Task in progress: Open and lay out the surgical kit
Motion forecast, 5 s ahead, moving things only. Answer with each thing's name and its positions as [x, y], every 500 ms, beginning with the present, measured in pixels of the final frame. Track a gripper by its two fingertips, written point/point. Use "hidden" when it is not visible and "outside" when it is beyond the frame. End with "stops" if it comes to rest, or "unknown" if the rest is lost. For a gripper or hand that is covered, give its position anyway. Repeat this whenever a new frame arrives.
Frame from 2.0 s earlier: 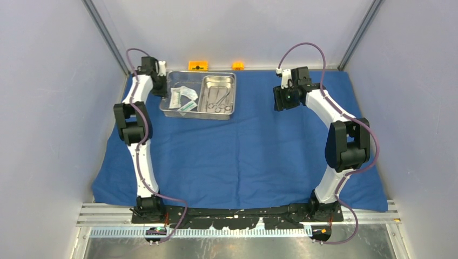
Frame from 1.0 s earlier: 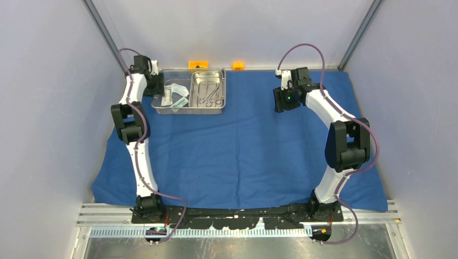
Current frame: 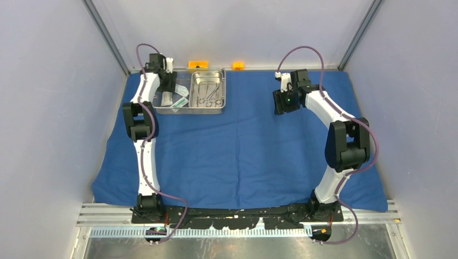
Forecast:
long white sealed packet: [167, 96] [167, 96] [166, 96] [164, 91] [163, 108] [164, 140] [171, 152] [176, 155] stops
robot's left gripper: [165, 91]/[175, 92] [165, 96]/[173, 97] [170, 95]/[171, 95] [170, 88]/[170, 88] [158, 110]/[159, 110] [165, 143]/[166, 143] [176, 149]/[176, 149] [178, 154]/[183, 155] [181, 137]/[187, 138] [175, 95]/[185, 97] [176, 102]/[186, 103]

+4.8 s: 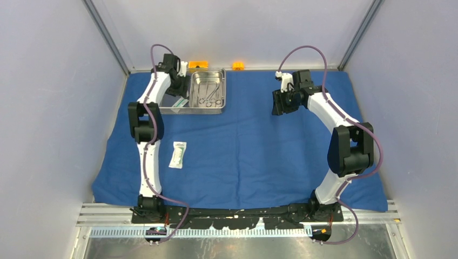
white packet with green stripe: [180, 104] [177, 104] [176, 104] [176, 100] [183, 128] [189, 151] [190, 154] stops
robot's left gripper: [176, 96]/[186, 97] [177, 102]/[185, 104] [179, 101]/[179, 101] [178, 96]/[179, 96] [184, 122]/[184, 122] [190, 149]/[191, 148] [190, 151]/[191, 151] [186, 152]/[193, 150] [183, 139]/[192, 136] [174, 100]/[185, 98] [177, 96]/[187, 91]

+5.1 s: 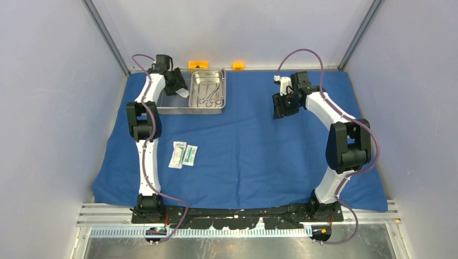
crumpled white gauze pack: [181, 92] [182, 91] [182, 90] [179, 82] [191, 115] [202, 149] [201, 156] stops
robot's left gripper: [177, 94]/[187, 89] [180, 93]/[185, 91] [184, 92]/[184, 92] [180, 85]/[180, 85] [192, 122]/[192, 122] [199, 154]/[200, 154] [199, 161]/[200, 161] [195, 156]/[200, 158] [194, 112]/[206, 120] [203, 93]/[214, 98] [199, 93]/[208, 95]

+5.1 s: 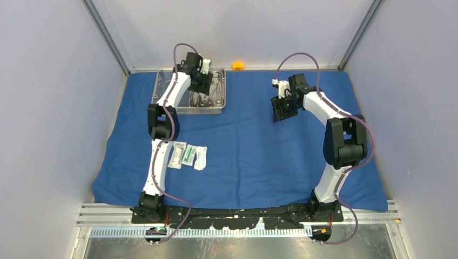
robot's left gripper: [200, 93]/[209, 95] [208, 91]/[216, 93] [211, 91]/[217, 93] [214, 92]/[215, 93] [214, 92]/[214, 92] [213, 91]/[215, 91] [212, 91]/[218, 93] [215, 89]/[218, 90] [216, 89]/[216, 90] [213, 85]/[214, 85] [208, 85]/[211, 85]

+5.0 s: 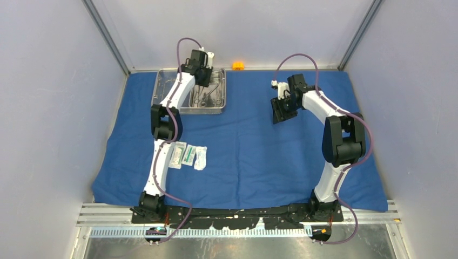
slim metal scalpel handle: [199, 94] [199, 94] [199, 94] [201, 95] [203, 95] [204, 97] [207, 97] [209, 99] [211, 99] stops
robot's left gripper: [204, 84]/[208, 85] [198, 85]/[204, 87] [202, 86]/[207, 87] [205, 86]/[206, 86] [207, 88]/[208, 88] [210, 90]/[212, 90] [214, 93]/[216, 94] [210, 98]/[214, 99] [211, 98]/[212, 99] [211, 95]/[211, 95] [212, 87]/[213, 88]

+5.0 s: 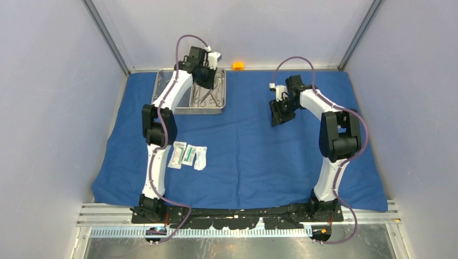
slim metal scalpel handle: [213, 97] [218, 106] [226, 119] [231, 126] [231, 129] [227, 142] [222, 153] [221, 157] stops
robot's left gripper: [212, 87]/[213, 87] [222, 97]/[223, 97] [235, 115]/[235, 115] [239, 116]/[239, 116] [249, 111]/[249, 112] [235, 136]/[236, 136] [226, 142]/[227, 142] [223, 146]/[223, 147] stops
robot's right gripper: [272, 125]/[279, 123] [268, 120]/[274, 118] [258, 111]/[262, 108] [251, 120]/[254, 118] [255, 122]/[259, 119] [268, 120]/[274, 116] [280, 124]/[287, 121] stops

